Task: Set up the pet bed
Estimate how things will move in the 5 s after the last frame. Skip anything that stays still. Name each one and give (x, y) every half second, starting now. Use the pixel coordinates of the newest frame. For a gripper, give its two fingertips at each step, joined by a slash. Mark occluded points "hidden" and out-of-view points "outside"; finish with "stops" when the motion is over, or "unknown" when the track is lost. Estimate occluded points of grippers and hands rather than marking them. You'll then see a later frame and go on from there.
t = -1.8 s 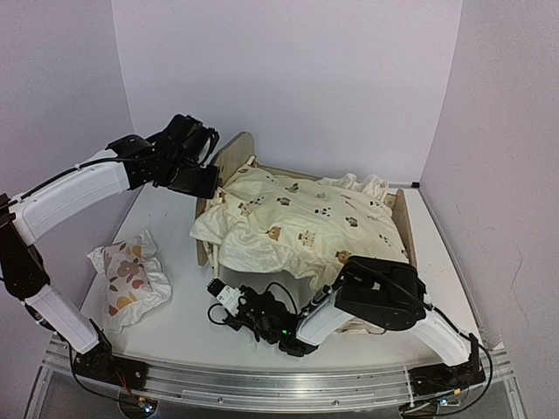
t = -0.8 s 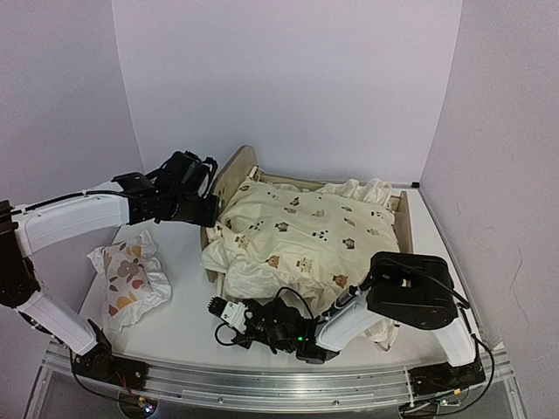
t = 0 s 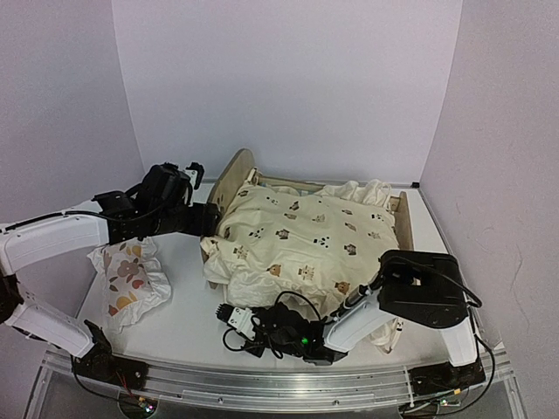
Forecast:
cream animal-print ruffled cushion: (306, 251) (306, 251) (307, 254) (307, 256) (307, 256) (305, 249) (304, 241) stops
robot's left gripper: (192, 214)/(220, 218) (176, 242)/(197, 244) (183, 215)/(205, 219) (235, 173)/(258, 183) (255, 208)/(281, 222) (271, 213)/(271, 213) (275, 171)/(275, 171) (274, 166)/(278, 167) (249, 176)/(283, 183) (205, 203)/(238, 207) (180, 245)/(210, 246)
robot's right gripper: (229, 324)/(230, 323) (215, 309)/(215, 309) (220, 323)/(220, 323) (227, 335)/(228, 335) (231, 338)/(231, 337) (233, 338)/(233, 338) (232, 338)/(232, 338) (230, 338)/(230, 338) (232, 338)/(232, 337) (235, 341)/(241, 332) (246, 342)/(259, 323)

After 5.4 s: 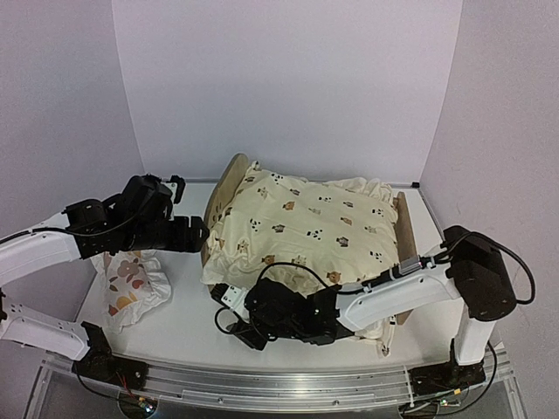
wooden pet bed frame: (308, 239) (308, 239) (308, 238) (309, 238) (308, 236) (307, 230) (309, 223) stops
cream animal-print ruffled cushion: (305, 239) (306, 238) (306, 237) (306, 237) (306, 234) (306, 227) (307, 221) stops
robot's left gripper: (177, 232)/(208, 234) (168, 222)/(199, 223) (164, 219)/(194, 220) (163, 230)/(191, 232) (162, 242)/(189, 244) (161, 244)/(188, 246) (162, 245)/(189, 247) (177, 260)/(201, 264) (198, 261)/(213, 263) (207, 251)/(217, 249) (215, 252)/(225, 249)
robot's right gripper: (229, 329)/(240, 310) (211, 298)/(221, 284) (208, 294)/(218, 280) (237, 310)/(246, 296) (246, 299)/(253, 285) (240, 290)/(249, 273) (252, 285)/(262, 276) (255, 284)/(255, 284) (253, 287)/(253, 287) (243, 275)/(243, 275) (241, 274)/(241, 274)

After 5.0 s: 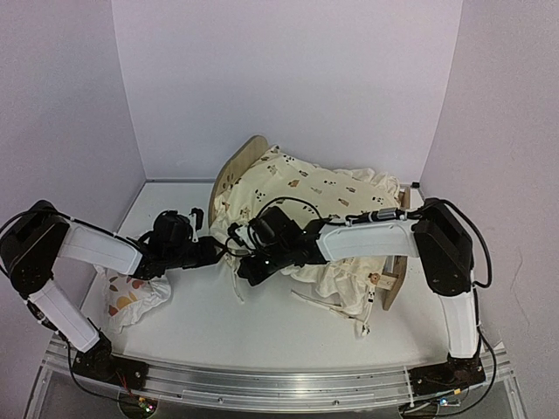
robot's left gripper: (215, 252)/(225, 249) (217, 255)/(227, 252) (221, 257)/(228, 254) (227, 251)/(229, 250) (225, 253)/(225, 253) (219, 253)/(219, 253) (216, 250)/(216, 250) (213, 251)/(213, 251) (212, 244)/(213, 244) (200, 236)/(217, 231) (183, 226)/(198, 221)
robot's right gripper: (241, 274)/(241, 274) (238, 271)/(238, 271) (237, 272)/(237, 272) (237, 273)/(237, 273) (237, 272)/(237, 272) (229, 258)/(229, 257) (228, 254)/(228, 254) (216, 255)/(216, 255) (208, 253)/(208, 253) (206, 244)/(206, 244) (204, 245)/(204, 245)

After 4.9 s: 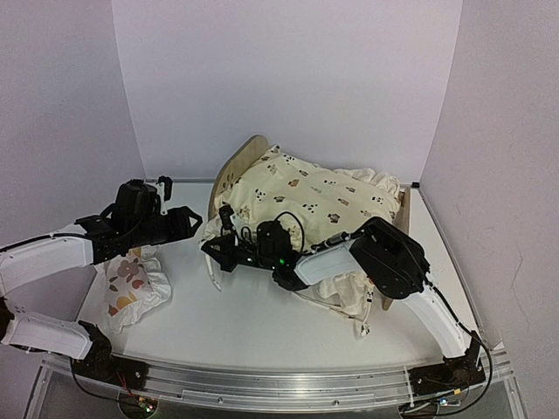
robot's left gripper: (182, 226)/(200, 220) (191, 236)/(203, 231) (200, 240)/(208, 235) (201, 240)/(207, 235) (203, 239)/(206, 237) (203, 237)/(204, 236) (204, 232)/(204, 232) (203, 231)/(203, 231) (204, 231)/(204, 231) (200, 235)/(200, 235) (197, 207)/(197, 207)
robot's right gripper: (204, 244)/(204, 244) (204, 245)/(204, 245) (204, 243)/(204, 243) (205, 243)/(205, 243) (205, 243)/(205, 243) (204, 246)/(207, 242) (224, 268)/(235, 259) (208, 256)/(220, 246) (218, 259)/(218, 259) (239, 266)/(239, 266) (246, 262)/(247, 261)

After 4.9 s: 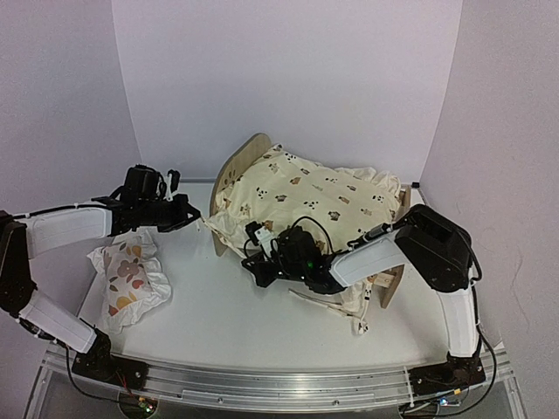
robot's left gripper: (198, 214)/(198, 214) (202, 185)/(202, 185) (213, 178)/(213, 178) (204, 173)/(211, 170) (169, 223)/(183, 218) (229, 245)/(242, 247) (276, 231)/(292, 240) (313, 238)/(327, 260) (340, 249)/(345, 279) (353, 258)/(352, 284) (361, 257)/(361, 257)
robot's right gripper: (245, 263)/(245, 262) (242, 257)/(242, 257) (242, 273)/(243, 272) (238, 286)/(247, 279) (256, 260)/(279, 241) (366, 209)/(396, 203) (402, 225)/(427, 226) (399, 242)/(407, 243) (390, 240)/(409, 241) (400, 227)/(423, 230) (396, 240)/(416, 242)

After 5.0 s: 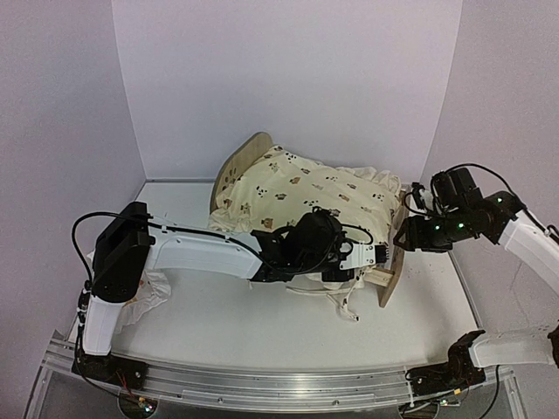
cream animal-print ruffled cushion: (307, 216) (308, 211) (309, 207) (310, 204) (311, 202) (310, 203) (309, 204) (310, 206) (309, 207) stops
robot's left gripper: (361, 256)/(361, 257) (367, 238)/(367, 239) (368, 216)/(368, 216) (365, 210)/(365, 210) (365, 195)/(365, 196) (365, 193)/(365, 194) (366, 212)/(366, 212) (367, 219)/(367, 219) (367, 221)/(367, 221) (366, 224)/(366, 224) (364, 229)/(364, 229)
robot's right gripper: (394, 241)/(415, 243) (373, 257)/(385, 257) (362, 259)/(373, 255) (355, 256)/(366, 251) (355, 253)/(362, 249) (377, 227)/(377, 227) (404, 218)/(404, 218) (410, 219)/(410, 219) (410, 204)/(410, 204) (395, 232)/(395, 232) (394, 246)/(394, 246)

